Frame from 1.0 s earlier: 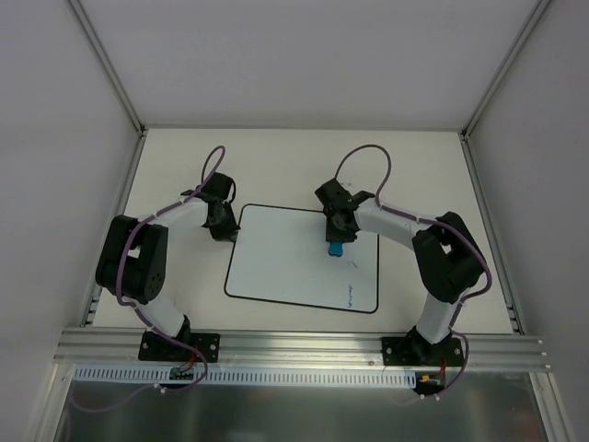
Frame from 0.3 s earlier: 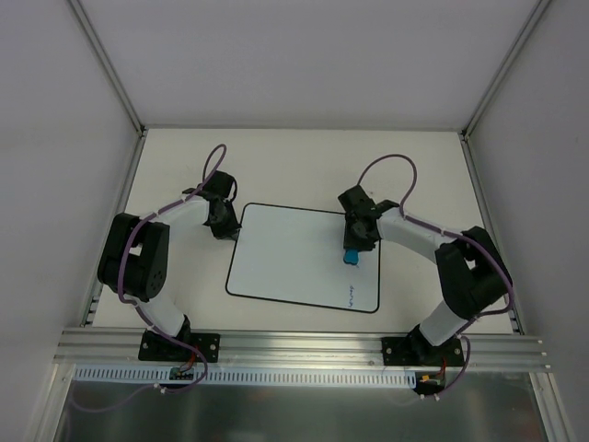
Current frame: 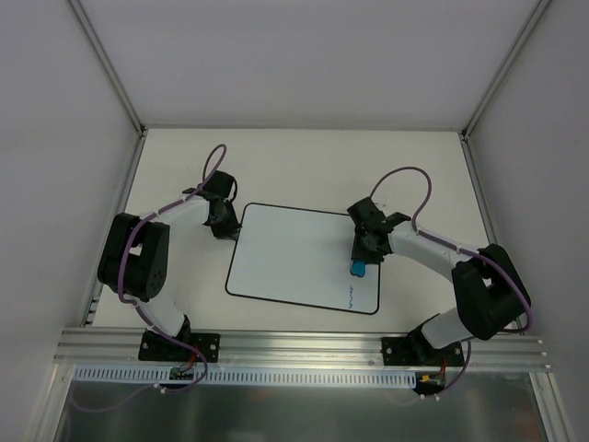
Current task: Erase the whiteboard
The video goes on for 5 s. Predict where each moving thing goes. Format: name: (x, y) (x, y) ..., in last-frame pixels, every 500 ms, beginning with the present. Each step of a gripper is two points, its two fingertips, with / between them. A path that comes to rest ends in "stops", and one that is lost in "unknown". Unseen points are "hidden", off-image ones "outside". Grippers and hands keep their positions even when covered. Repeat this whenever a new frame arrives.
blue bone-shaped eraser: (359, 266) (337, 242) (332, 244) (338, 265) (333, 277) (342, 283) (350, 290) (336, 285) (326, 282) (312, 281) (309, 281)
black-rimmed whiteboard: (306, 257) (306, 254) (306, 252) (306, 252) (305, 252) (304, 251) (303, 251) (290, 246) (283, 244) stops
robot's left gripper: (235, 237)/(236, 237) (234, 237)/(235, 236) (234, 237)/(235, 236) (234, 237)/(235, 236) (234, 237)/(235, 236) (236, 237)/(236, 237) (237, 237)/(238, 237) (237, 237)/(238, 237) (233, 234)/(235, 233) (203, 230)/(213, 225) (204, 239)/(213, 235)
robot's right gripper: (357, 260)/(364, 262) (334, 238)/(341, 239) (336, 236)/(343, 236) (355, 275)/(363, 277) (320, 269)/(328, 270) (357, 285)/(364, 287) (352, 285)/(360, 287) (318, 277)/(326, 278) (332, 276)/(339, 277) (309, 275)/(316, 275) (306, 274)/(314, 273)

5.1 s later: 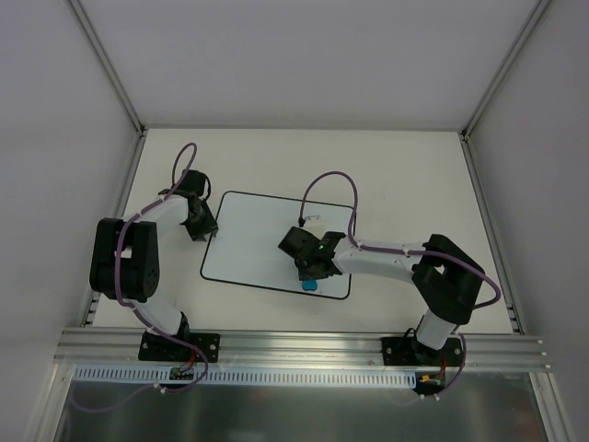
blue bone-shaped eraser: (309, 281) (330, 282) (318, 284) (326, 279) (323, 270) (359, 244) (394, 227) (402, 223) stops
black-rimmed whiteboard: (283, 244) (283, 243) (284, 243) (286, 242) (287, 241) (292, 240) stops
robot's left gripper: (206, 238)/(213, 235) (211, 235)/(212, 235) (211, 235)/(212, 234) (212, 234)/(213, 234) (215, 234)/(216, 234) (221, 234)/(222, 234) (221, 234)/(222, 234) (215, 239)/(225, 234) (182, 197)/(215, 186) (119, 185)/(163, 178) (95, 205)/(143, 199)
robot's right gripper: (306, 274)/(314, 273) (328, 275)/(335, 275) (310, 278)/(317, 277) (337, 270)/(344, 271) (321, 263)/(329, 264) (347, 242)/(354, 243) (406, 213)/(412, 217) (395, 218)/(414, 228) (431, 176)/(466, 191) (479, 188)/(527, 200) (478, 205)/(527, 214)

